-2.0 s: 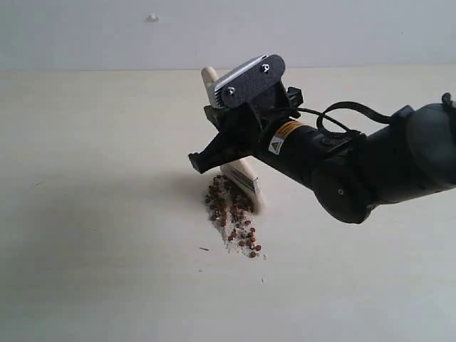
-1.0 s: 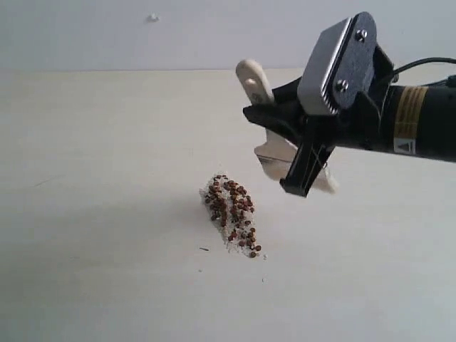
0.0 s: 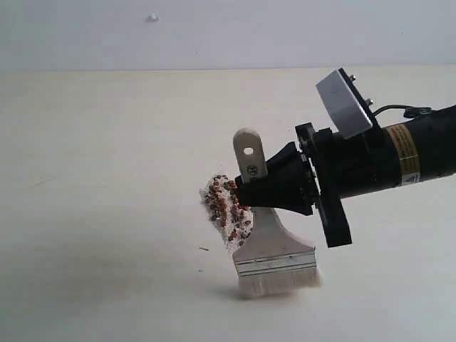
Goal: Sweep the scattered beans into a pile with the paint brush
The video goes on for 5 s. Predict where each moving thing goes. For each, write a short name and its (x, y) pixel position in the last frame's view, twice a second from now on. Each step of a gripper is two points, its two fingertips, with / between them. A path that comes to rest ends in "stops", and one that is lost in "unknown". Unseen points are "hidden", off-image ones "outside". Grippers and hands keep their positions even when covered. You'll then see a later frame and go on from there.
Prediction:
white paint brush: (271, 229) (246, 228) (235, 194) (246, 186) (257, 178) (262, 173) (270, 158) (298, 107) (304, 108) (308, 105) (311, 105)
robot's right gripper: (235, 195)/(235, 187) (210, 195)/(210, 188) (201, 162)/(202, 156) (205, 154)/(205, 148) (213, 145)/(213, 139) (215, 139)/(214, 132) (219, 132)/(220, 125) (259, 62)/(265, 57) (275, 66)/(282, 63) (282, 62)/(289, 59) (289, 61)/(296, 59)

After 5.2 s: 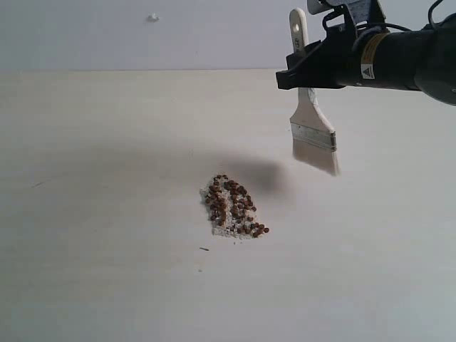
white paint brush: (312, 105) (312, 105) (312, 105) (338, 100) (361, 89) (369, 75) (368, 77) (367, 81) (356, 86) (328, 96) (317, 125)
robot's right gripper: (290, 61)/(297, 59) (290, 61)/(297, 59) (290, 61)/(297, 59) (320, 62)/(328, 60) (334, 28)/(343, 25) (359, 4)/(369, 0) (355, 15)/(365, 11) (348, 26)/(358, 23) (350, 21)/(360, 17) (305, 35)/(314, 32) (306, 78)/(317, 75)

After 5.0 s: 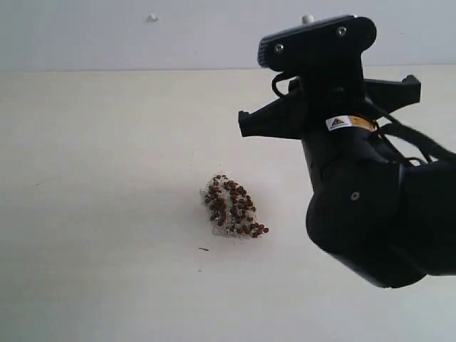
white paint brush: (317, 125) (307, 175) (298, 179) (291, 185) (284, 192) (276, 193) (279, 170) (341, 100) (395, 68) (388, 80) (366, 93)
robot's right gripper: (306, 78)/(317, 75) (295, 120)/(306, 119) (280, 128)/(290, 127) (263, 115)/(273, 114) (290, 106)/(300, 105) (260, 147)/(270, 146) (266, 112)/(277, 111) (339, 40)/(351, 37) (393, 20)/(405, 16) (362, 32)/(372, 29) (339, 47)/(347, 44)

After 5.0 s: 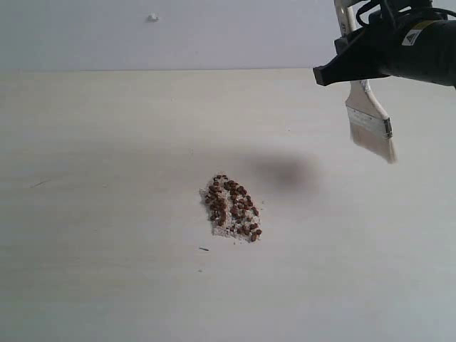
white paint brush: (366, 93) (365, 91) (367, 90) (370, 104) (343, 157) (329, 187) (315, 217) (320, 229) (325, 231) stops
robot's right gripper: (339, 47)/(347, 44) (339, 49)/(347, 45) (334, 42)/(342, 39) (328, 62)/(336, 59) (307, 113)/(314, 115) (292, 158)/(298, 161) (277, 178)/(282, 181) (284, 180)/(290, 183) (293, 147)/(314, 153) (395, 50)/(410, 52) (449, 59)/outside

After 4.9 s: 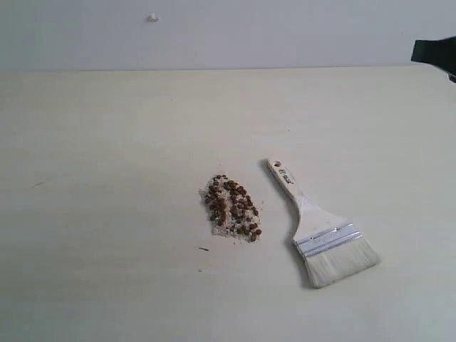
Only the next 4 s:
robot's right gripper: (439, 54)/outside outside outside outside outside outside outside outside outside

